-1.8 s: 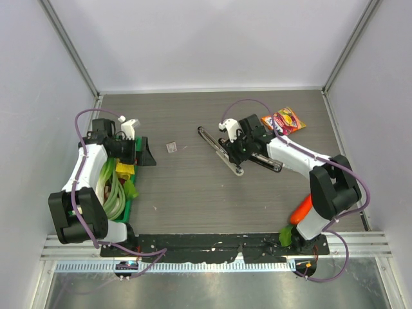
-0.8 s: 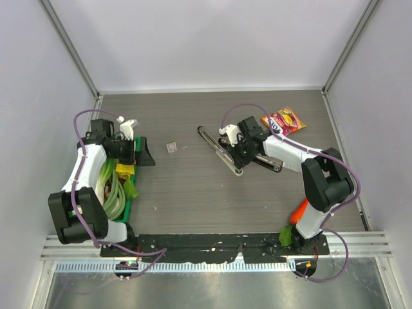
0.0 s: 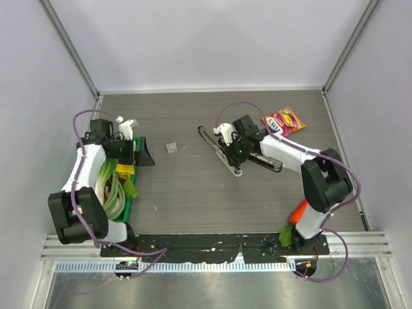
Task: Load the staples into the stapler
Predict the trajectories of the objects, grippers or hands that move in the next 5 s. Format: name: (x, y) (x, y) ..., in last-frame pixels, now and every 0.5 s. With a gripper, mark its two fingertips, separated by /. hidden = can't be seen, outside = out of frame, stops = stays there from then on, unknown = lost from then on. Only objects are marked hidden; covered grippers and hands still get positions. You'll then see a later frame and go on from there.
robot's right gripper: (231, 164)/(235, 159) (231, 165)/(234, 160) (232, 163)/(234, 161) (232, 163)/(233, 162) (226, 164)/(228, 163) (228, 160)/(229, 159) (234, 169)/(234, 168) (232, 165)/(231, 165) stops

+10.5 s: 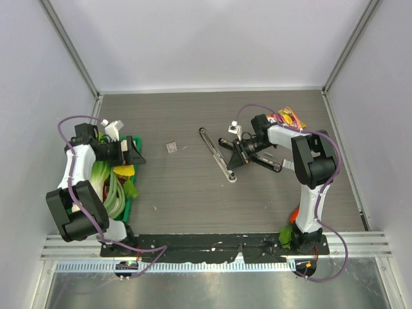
robot's right gripper: (228, 169)/(228, 168) (227, 168)/(228, 167) (227, 168)/(227, 168) (226, 168)/(226, 168) (226, 167)/(228, 164) (234, 165)/(237, 161) (232, 170)/(235, 166) (233, 166)/(236, 161) (234, 167)/(236, 163) (233, 165)/(234, 164) (232, 166)/(235, 160)

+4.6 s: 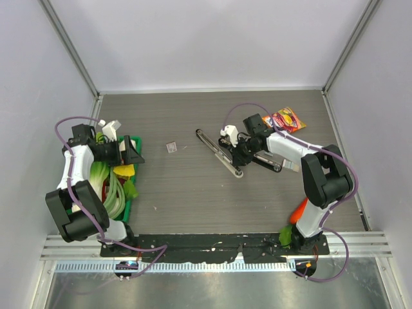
robot's right gripper: (234, 165)/(234, 163) (231, 166)/(234, 160) (231, 166)/(234, 160) (231, 166)/(233, 161) (232, 164)/(233, 162) (233, 158)/(233, 158) (232, 156)/(233, 156) (233, 157)/(233, 157) (231, 164)/(235, 158) (231, 162)/(233, 158) (230, 161)/(231, 159)

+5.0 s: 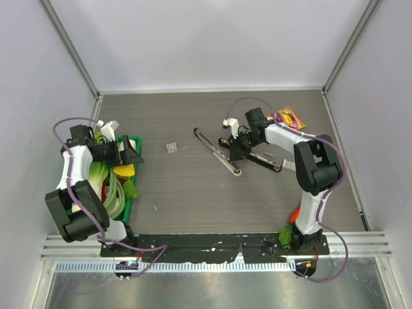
robot's right gripper: (230, 161)/(231, 159) (231, 160)/(231, 160) (230, 161)/(235, 154) (230, 161)/(234, 157) (229, 161)/(231, 159) (229, 161)/(230, 160) (229, 160)/(230, 159) (230, 149)/(231, 148) (235, 153)/(236, 151) (243, 152)/(245, 150) (244, 150)/(245, 149)

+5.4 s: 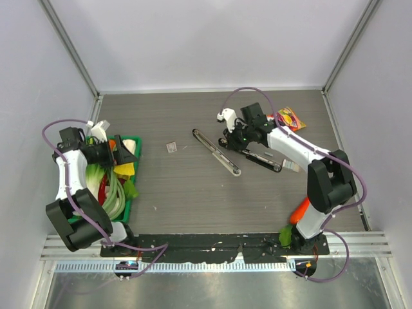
robot's right gripper: (229, 148)/(230, 146) (224, 157)/(226, 155) stops

